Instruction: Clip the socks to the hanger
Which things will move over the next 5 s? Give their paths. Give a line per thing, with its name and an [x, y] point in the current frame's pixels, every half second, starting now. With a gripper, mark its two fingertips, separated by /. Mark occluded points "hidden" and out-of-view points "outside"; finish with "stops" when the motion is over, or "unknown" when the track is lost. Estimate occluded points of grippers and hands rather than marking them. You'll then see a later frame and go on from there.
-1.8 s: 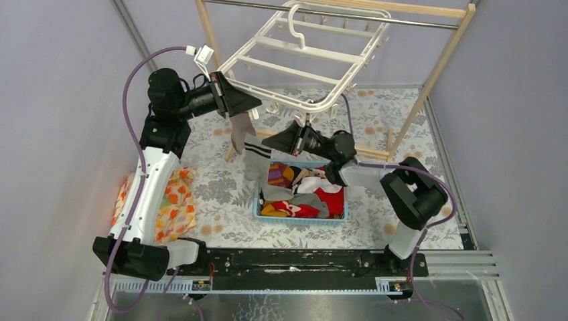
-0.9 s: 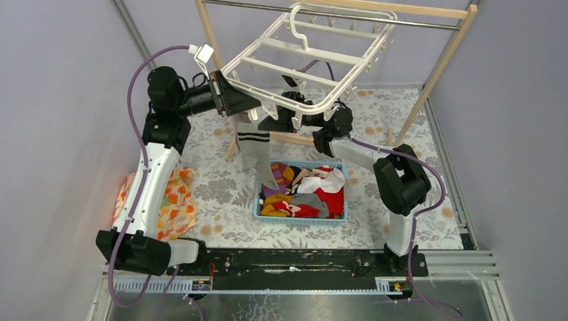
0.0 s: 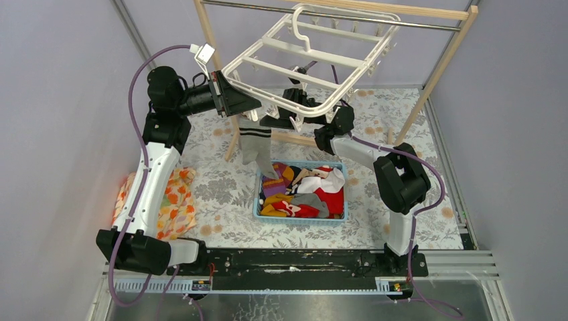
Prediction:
grey sock with black stripes: [257, 148] [256, 146] [256, 143] [256, 145] [254, 141] [252, 141] stops
robot's left gripper: [260, 102]/[261, 102] [260, 102]/[261, 102] [260, 102]/[261, 102] [260, 102]/[261, 102] [256, 107]/[261, 111] [250, 120]/[252, 121] [249, 119]/[249, 119] stops
robot's right gripper: [259, 122]/[259, 122] [259, 120]/[259, 120] [259, 115]/[259, 115] [259, 113]/[259, 113] [261, 108]/[261, 108] [261, 108]/[261, 108] [280, 114]/[275, 111] [290, 131]/[294, 128] [278, 129]/[293, 119] [272, 124]/[286, 114] [280, 135]/[295, 125]

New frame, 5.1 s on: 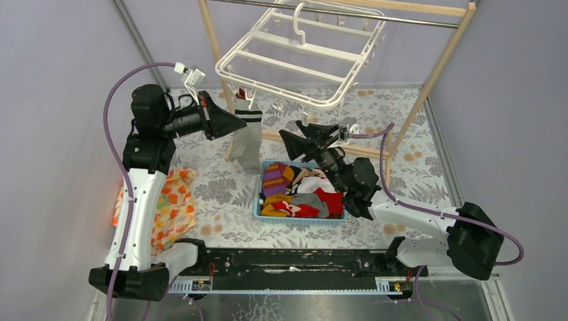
grey sock with black stripes: [248, 138] [247, 138] [256, 126] [258, 124] [255, 133] [257, 129] [257, 131] [256, 132] [260, 130] [254, 132] [255, 126]
robot's left gripper: [246, 121]/[246, 121] [245, 123]/[245, 123] [240, 119]/[245, 123] [234, 114]/[246, 122] [257, 106]/[264, 110] [262, 101]/[267, 105] [266, 102]/[268, 103] [267, 103]/[269, 104] [268, 104]/[269, 105] [263, 102]/[271, 107] [252, 99]/[265, 102]
robot's right gripper: [281, 129]/[297, 120] [275, 116]/[285, 108] [277, 114]/[279, 113] [269, 112]/[272, 110] [263, 113]/[266, 112] [261, 113]/[264, 111] [256, 118]/[267, 112] [268, 122]/[273, 118] [265, 119]/[264, 116] [264, 114]/[264, 114] [257, 113]/[258, 113]

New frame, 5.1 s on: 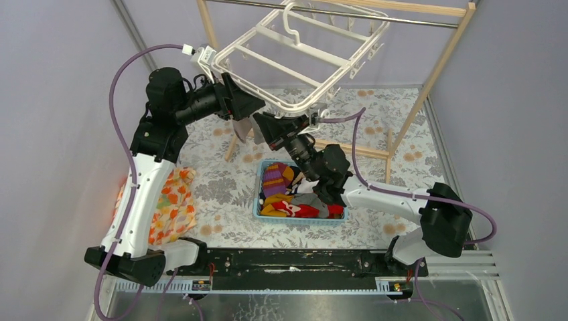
grey sock: [310, 204] [310, 204] [310, 204] [310, 204] [310, 204] [311, 203] [313, 199] [318, 190] [318, 184] [311, 189] [305, 193]
robot's right gripper: [257, 113]/[258, 112] [255, 112]/[256, 111] [255, 114]/[259, 113] [276, 140]/[301, 130] [306, 180]/[326, 175] [311, 202]/[325, 196] [321, 193]/[321, 193] [335, 184]/[335, 184] [322, 159]/[322, 159] [310, 170]/[310, 170] [309, 184]/[309, 184]

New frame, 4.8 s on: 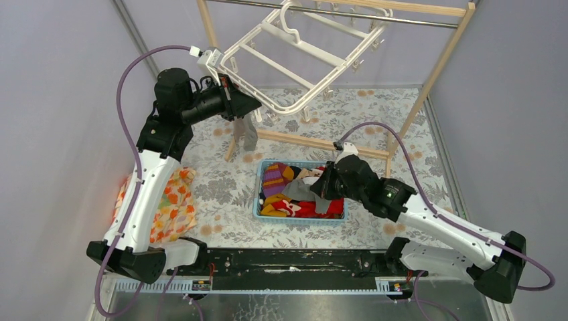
grey sock: [307, 192] [302, 193] [301, 192] [300, 189] [299, 188] [299, 187] [290, 188] [289, 189] [297, 191] stops
robot's right gripper: [312, 187]/[312, 187] [292, 179]/[295, 179] [287, 176]/[308, 171] [309, 202]/[322, 179] [314, 206]/[316, 187] [309, 204]/[308, 191] [295, 192]/[295, 192] [293, 179]/[293, 179] [311, 192]/[312, 192] [310, 185]/[318, 189] [311, 178]/[316, 184]

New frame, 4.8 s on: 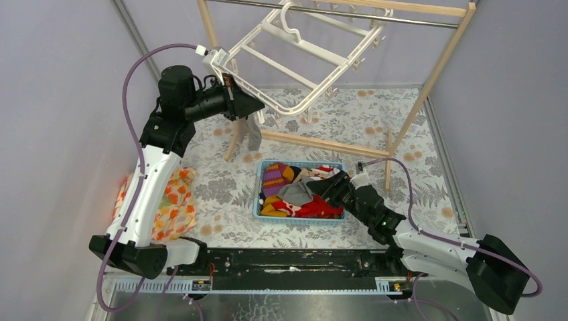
grey sock: [297, 192] [300, 192] [303, 194] [304, 195] [304, 194] [304, 195] [305, 195] [305, 195] [306, 189] [300, 176] [289, 178]
robot's right gripper: [308, 182]/[314, 188] [316, 171]/[320, 178] [321, 174]/[329, 191] [327, 184]/[335, 199] [307, 173]/[319, 183] [308, 182]/[326, 189] [325, 186]/[342, 195] [328, 175]/[341, 181] [325, 185]/[327, 186] [318, 150]/[318, 150] [288, 154]/[288, 154]

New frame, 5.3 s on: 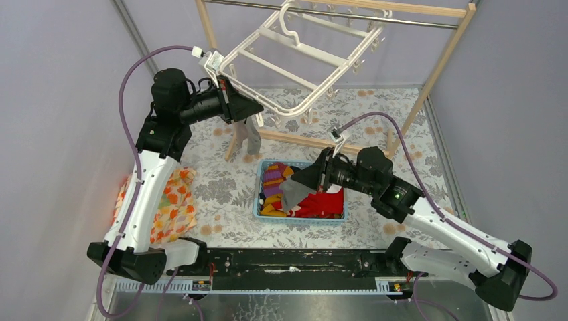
grey sock: [296, 192] [305, 201] [308, 203] stops
robot's right gripper: [293, 175]/[293, 175] [300, 180]/[303, 179] [297, 166]/[316, 162] [321, 183]/[341, 186] [308, 184]/[325, 174] [315, 192]/[325, 177] [319, 187]/[328, 170] [326, 192]/[335, 176] [323, 178]/[335, 160] [321, 186]/[333, 171] [325, 189]/[328, 184]

